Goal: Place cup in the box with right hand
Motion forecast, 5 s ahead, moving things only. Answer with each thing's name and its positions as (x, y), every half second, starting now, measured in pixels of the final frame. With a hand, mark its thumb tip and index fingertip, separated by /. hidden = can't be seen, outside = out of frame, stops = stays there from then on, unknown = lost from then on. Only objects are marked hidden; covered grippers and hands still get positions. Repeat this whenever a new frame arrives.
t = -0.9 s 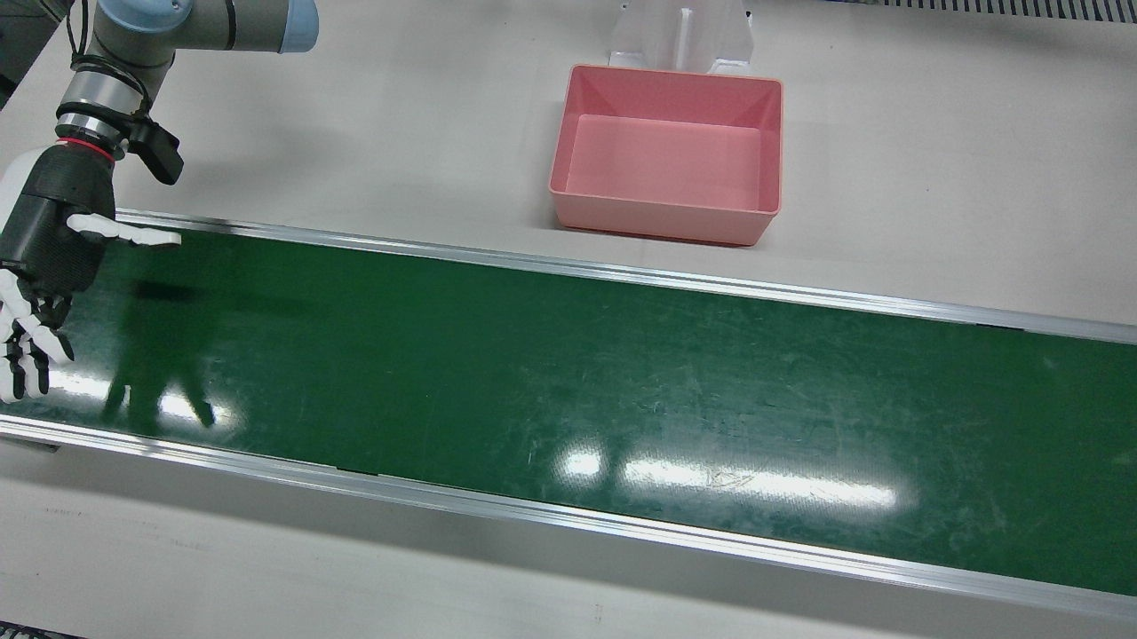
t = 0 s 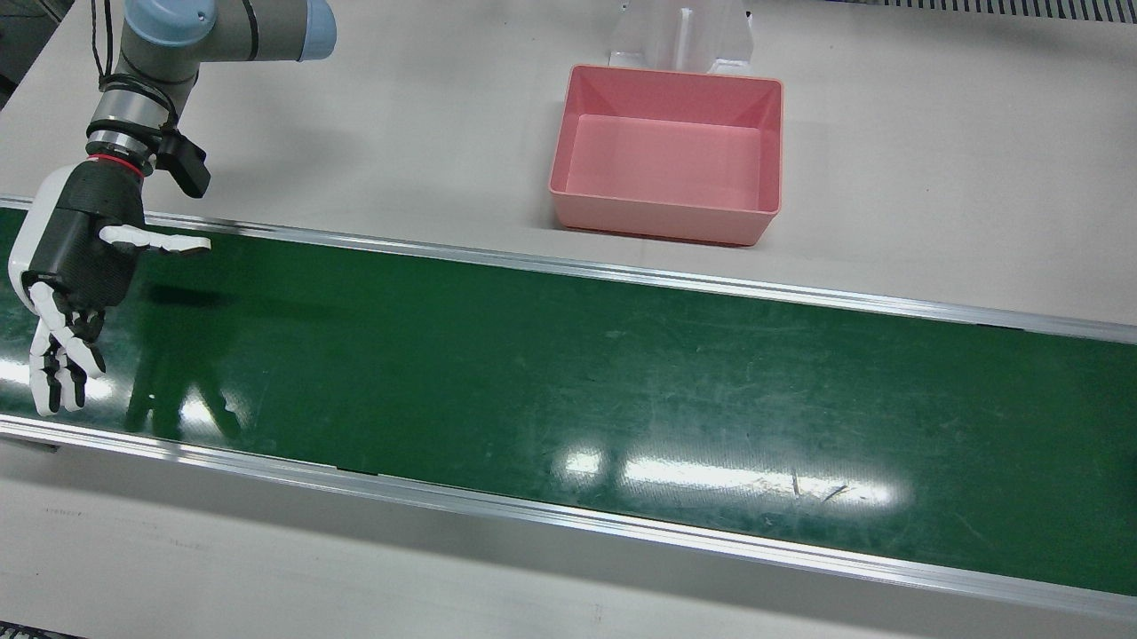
light blue plastic cup: hidden hidden (1003, 428) (882, 409) (774, 394) (664, 379) (557, 365) (462, 353) (369, 341) (281, 328) (207, 311)
five-fingered robot hand: (210, 243)/(99, 373) (213, 254)/(107, 373) (218, 262)/(116, 373) (233, 254)/(136, 374) (244, 254)/(145, 379) (252, 265)/(156, 385) (261, 270)/(170, 388) (276, 255)/(190, 382) (281, 254)/(200, 383) (277, 258)/(198, 380) (276, 260)/(199, 371)

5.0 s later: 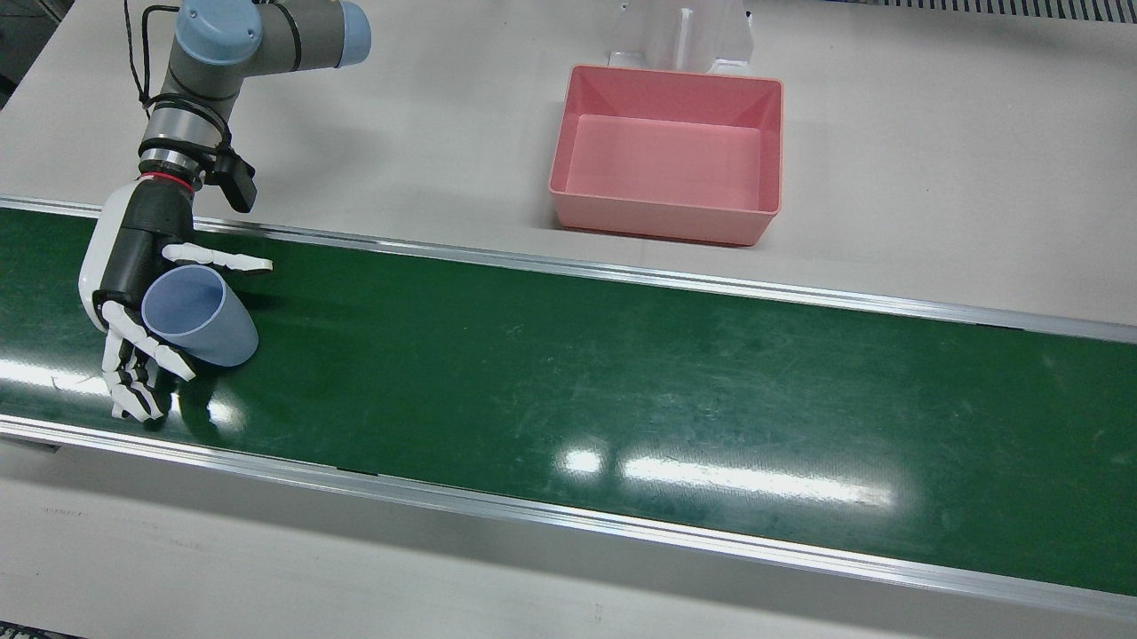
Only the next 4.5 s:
light blue plastic cup: (201, 316) (295, 233) (390, 151) (485, 68) (588, 57) (646, 94) (657, 171) (663, 180) (667, 177) (672, 174)
five-fingered robot hand: (270, 264)/(192, 376) (357, 188)/(303, 287) (444, 112)/(415, 197) (532, 36)/(526, 108) (585, 26)/(631, 87) (628, 17)/(685, 85) (664, 5)/(692, 96) (490, 38)/(486, 129) (277, 79)/(242, 167) (68, 119)/(0, 204)

